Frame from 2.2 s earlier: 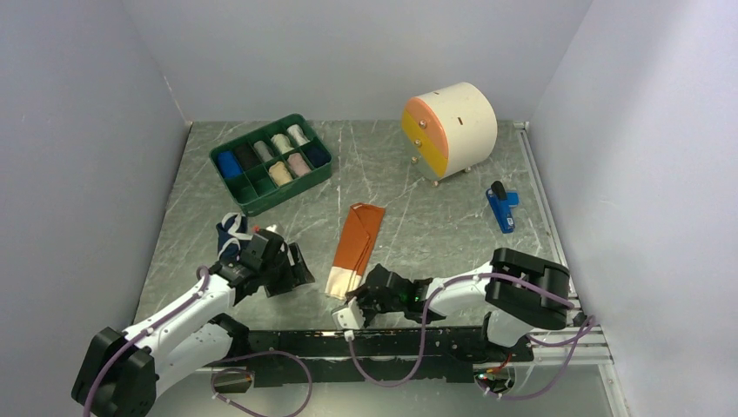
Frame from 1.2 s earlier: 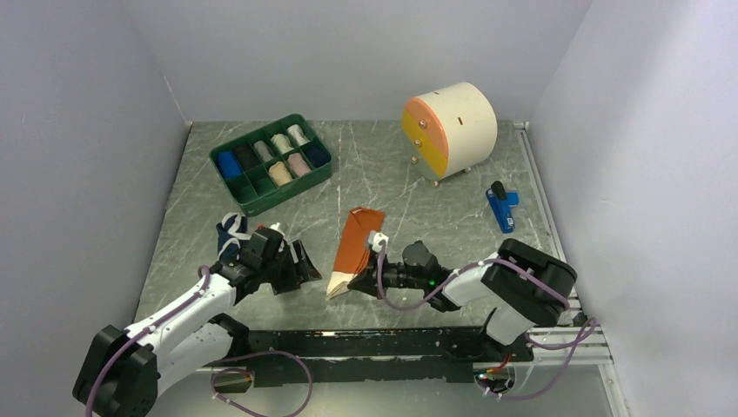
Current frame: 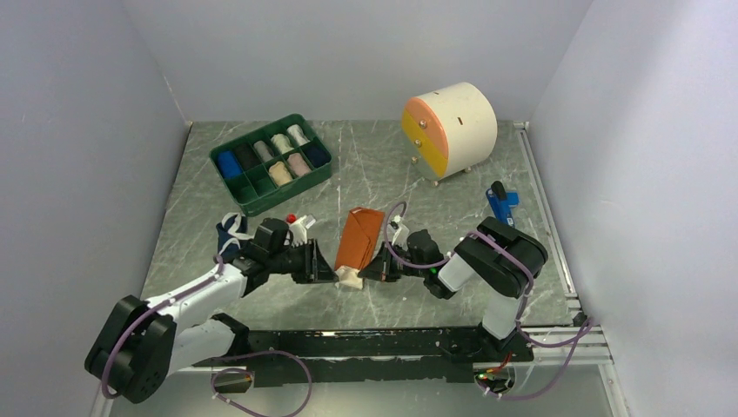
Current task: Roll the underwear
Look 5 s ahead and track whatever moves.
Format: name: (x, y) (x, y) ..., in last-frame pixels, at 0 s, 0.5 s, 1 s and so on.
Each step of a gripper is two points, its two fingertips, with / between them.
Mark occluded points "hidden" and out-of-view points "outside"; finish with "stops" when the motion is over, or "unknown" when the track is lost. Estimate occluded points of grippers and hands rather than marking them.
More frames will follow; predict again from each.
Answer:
robot's right gripper: (358, 274)/(359, 274) (358, 273)/(360, 273) (361, 267)/(368, 267) (349, 264)/(352, 263) (354, 274)/(356, 273) (352, 273)/(354, 272) (352, 273)/(354, 272) (351, 272)/(356, 271) (354, 247)/(372, 229) (353, 294)/(354, 267) (351, 283)/(351, 272)

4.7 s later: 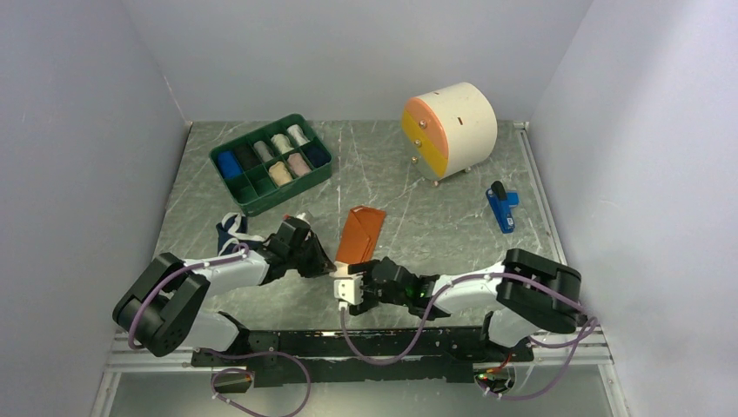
orange underwear with cream waistband: (359, 243) (359, 244) (359, 248) (359, 251) (359, 252) (359, 252) (358, 253) stops
robot's left gripper: (333, 269)/(335, 268) (333, 269)/(335, 268) (323, 272)/(339, 266) (321, 282)/(336, 272) (331, 283)/(332, 281) (330, 282)/(331, 281) (328, 283)/(330, 281) (316, 286)/(332, 269) (311, 285)/(328, 271) (317, 285)/(331, 274) (325, 280)/(334, 274)
robot's right gripper: (352, 291)/(351, 267) (352, 282)/(352, 279) (346, 287)/(347, 287) (347, 289)/(347, 288) (346, 293)/(347, 286) (328, 297)/(331, 281) (333, 288)/(333, 288) (332, 290)/(332, 290) (338, 282)/(339, 282) (340, 281)/(341, 280) (342, 278)/(344, 277)

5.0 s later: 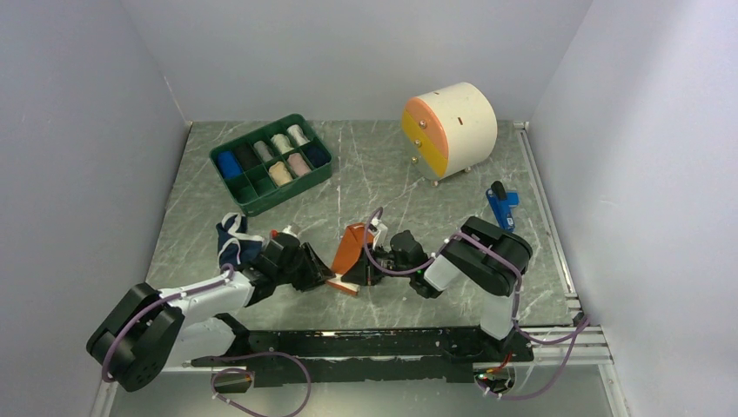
robot's left gripper: (326, 280)/(334, 274) (326, 279)/(336, 274) (331, 276)/(339, 272) (332, 275)/(339, 272) (326, 276)/(338, 270) (317, 274)/(333, 265) (322, 275)/(335, 269) (328, 269)/(339, 264) stops
robot's right gripper: (342, 278)/(344, 277) (345, 275)/(347, 274) (352, 268)/(361, 261) (344, 293)/(351, 277) (347, 282)/(347, 281) (347, 277)/(347, 277) (351, 271)/(351, 271) (350, 270)/(351, 270) (350, 262)/(357, 259) (346, 277)/(355, 262) (343, 276)/(349, 262)

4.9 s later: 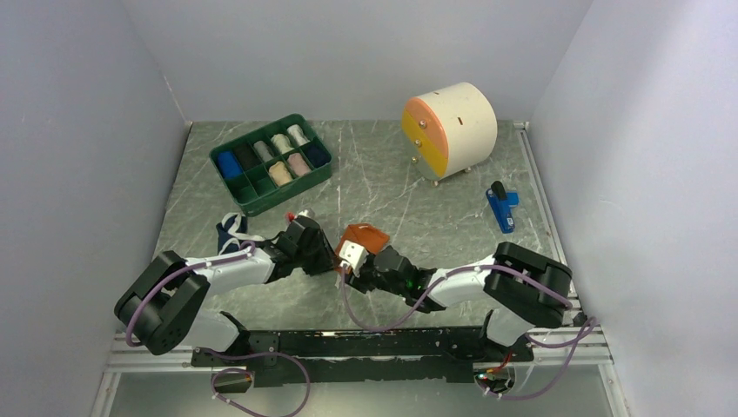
orange underwear with cream waistband: (361, 249) (362, 248) (362, 247) (362, 247) (363, 247) (364, 246) (360, 249) (351, 257) stops
robot's left gripper: (332, 266)/(340, 262) (331, 266)/(344, 259) (330, 263)/(350, 251) (333, 259)/(348, 251) (343, 253)/(346, 251) (343, 253)/(346, 251) (341, 254)/(345, 251) (310, 269)/(333, 251) (304, 273)/(324, 260) (318, 269)/(337, 260) (330, 263)/(339, 257)
robot's right gripper: (343, 275)/(349, 260) (345, 269)/(346, 267) (352, 261)/(353, 260) (356, 260)/(357, 258) (356, 264)/(361, 257) (344, 266)/(352, 252) (349, 264)/(350, 262) (337, 278)/(337, 277) (343, 266)/(343, 266) (344, 265)/(345, 264) (348, 260)/(354, 254)

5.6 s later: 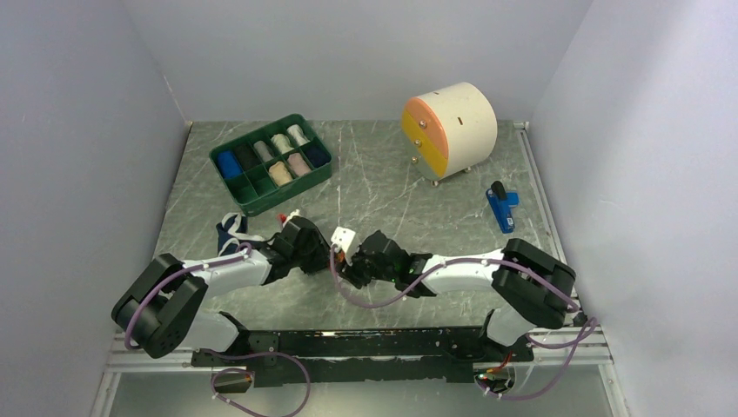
orange underwear with cream waistband: (351, 256) (351, 256) (352, 255) (354, 255) (356, 255) (357, 254) (359, 254) (361, 253) (362, 252) (365, 252) (369, 252)
robot's left gripper: (328, 263)/(338, 257) (327, 263)/(344, 253) (323, 264)/(342, 253) (330, 260)/(347, 252) (336, 257)/(348, 251) (336, 257)/(348, 250) (336, 256)/(355, 246) (344, 252)/(355, 247) (345, 252)/(355, 246) (344, 251)/(364, 241) (360, 249)/(376, 240)
robot's right gripper: (340, 273)/(346, 260) (344, 271)/(346, 268) (349, 264)/(350, 263) (354, 260)/(356, 259) (360, 255)/(369, 249) (350, 262)/(357, 254) (359, 254)/(361, 252) (364, 252)/(369, 249) (358, 255)/(366, 248) (366, 248)/(368, 247) (374, 249)/(376, 248)

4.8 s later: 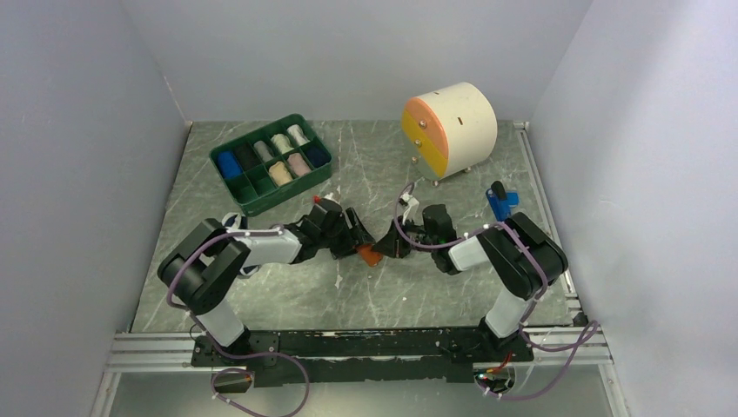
orange underwear with cream waistband: (368, 252) (370, 250) (356, 236) (296, 179) (260, 169) (259, 176) (262, 183) stops
robot's left gripper: (357, 250)/(374, 241) (368, 246)/(375, 242) (361, 232)/(366, 230) (294, 171)/(298, 169) (257, 163)/(261, 161) (262, 184)/(265, 182) (265, 189)/(270, 186) (260, 188)/(272, 181) (255, 176)/(268, 169) (256, 171)/(264, 166) (256, 178)/(267, 172)
robot's right gripper: (372, 249)/(374, 248) (379, 249)/(381, 248) (387, 240)/(393, 239) (393, 242)/(401, 238) stops

